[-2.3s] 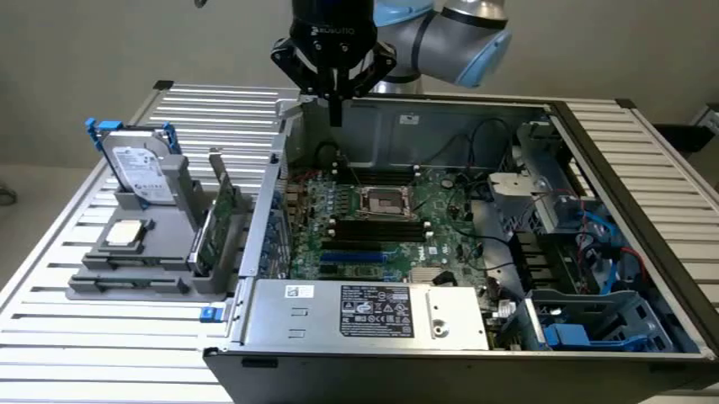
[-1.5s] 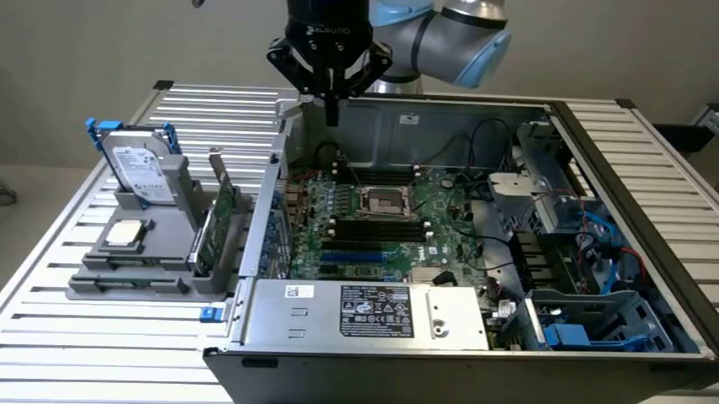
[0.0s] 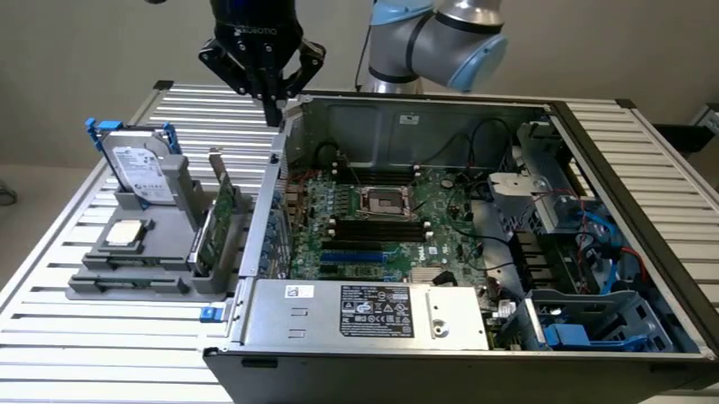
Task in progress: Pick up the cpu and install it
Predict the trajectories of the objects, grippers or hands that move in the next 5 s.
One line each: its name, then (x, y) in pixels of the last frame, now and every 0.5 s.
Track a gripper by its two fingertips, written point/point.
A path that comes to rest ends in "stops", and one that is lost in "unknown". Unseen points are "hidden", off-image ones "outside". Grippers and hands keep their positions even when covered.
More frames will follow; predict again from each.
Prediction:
gripper: (273, 121)/(273, 121) (254, 121)/(254, 121) (234, 121)/(234, 121) (215, 121)/(214, 121) (195, 121)/(195, 121) (175, 122)/(175, 122) (156, 122)/(156, 122) (137, 122)/(137, 122) (119, 123)/(119, 123) (103, 123)/(102, 123) (102, 123)/(102, 123)

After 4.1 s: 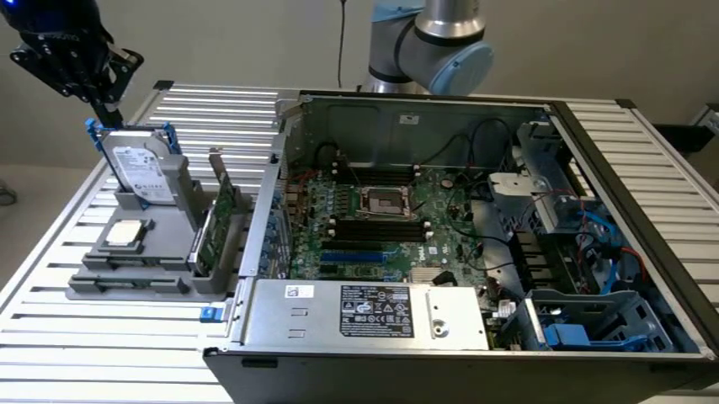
gripper: (115, 123)/(115, 123) (103, 123)/(102, 123) (102, 123)/(102, 123) (102, 123)/(102, 123) (104, 123)/(101, 122) (113, 124)/(92, 121) (110, 125)/(84, 122) (104, 131)/(75, 128) (108, 136)/(69, 133) (110, 141)/(68, 139) (111, 147)/(69, 145)

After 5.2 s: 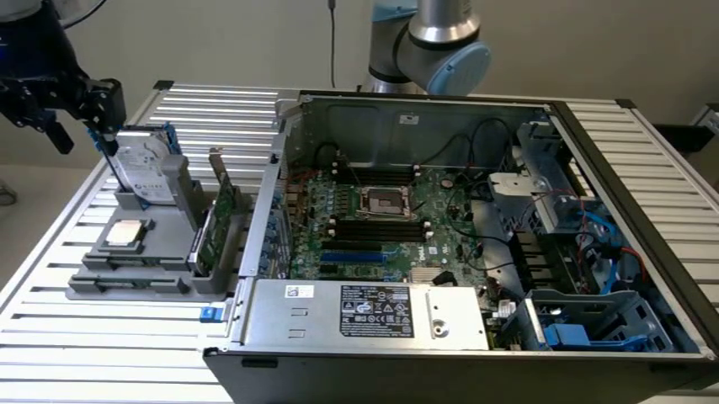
gripper: (111, 150)/(69, 148) (111, 159)/(68, 157) (112, 166)/(69, 165) (111, 176)/(69, 175) (113, 185)/(70, 185) (120, 191)/(78, 190) (124, 195)/(83, 195) (128, 200)/(86, 199) (131, 204)/(86, 203) (131, 208)/(87, 206) (132, 212)/(88, 210)

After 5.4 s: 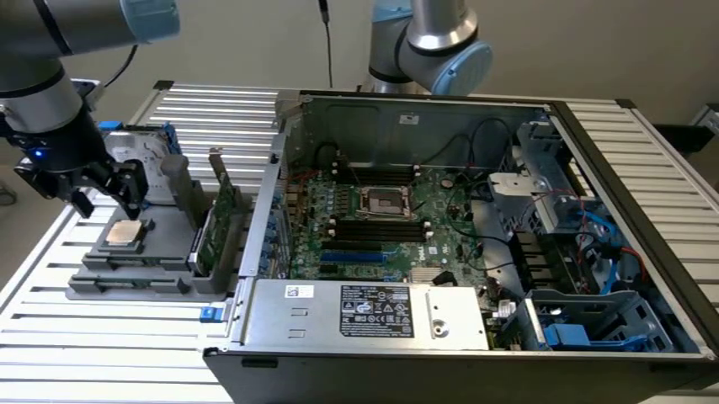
gripper: (132, 215)/(89, 213) (134, 218)/(91, 217) (136, 222)/(94, 220) (138, 226)/(97, 224) (140, 230)/(100, 228) (141, 230)/(100, 228) stops

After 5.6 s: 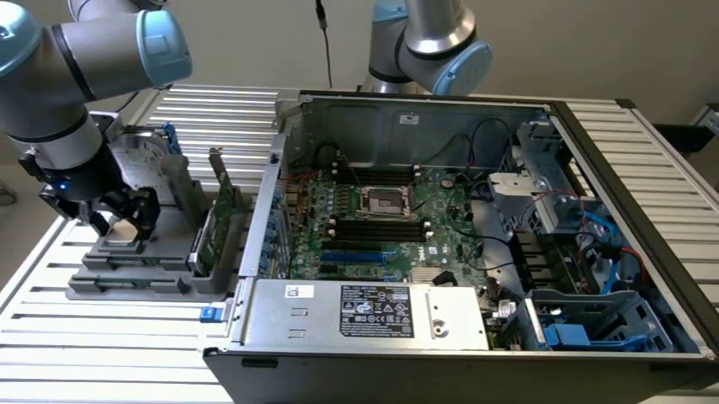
silver square CPU: (125, 232) (125, 232) (125, 232) (125, 232) (124, 232) (124, 232) (122, 231) (119, 227) (113, 220) (111, 209) (109, 199)
gripper: (145, 234)/(105, 232) (144, 234)/(104, 231) (144, 235)/(104, 231) (143, 235)/(104, 232) (143, 235)/(104, 232) (139, 236)/(109, 233) (139, 236)/(109, 233) (137, 232)/(107, 230) (132, 224)/(101, 221) (129, 214)/(97, 211) (130, 204)/(97, 201)

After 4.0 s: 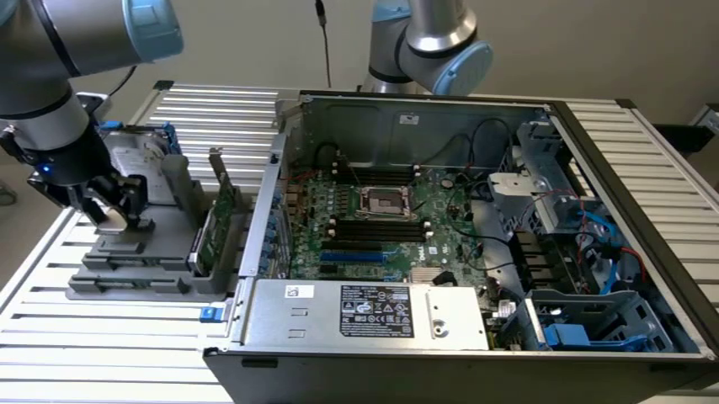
silver square CPU: (113, 220) (111, 209) (109, 199) (111, 187) (112, 176) (115, 163) (120, 150) (128, 135) (136, 120) (147, 107) (158, 98)
gripper: (132, 224)/(101, 221) (129, 214)/(97, 211) (130, 204)/(97, 201) (132, 192)/(98, 189) (135, 181)/(100, 177) (138, 168)/(101, 164) (143, 154)/(105, 150) (151, 139)/(113, 135) (162, 124)/(122, 120) (173, 111)/(132, 106) (183, 101)/(142, 96)

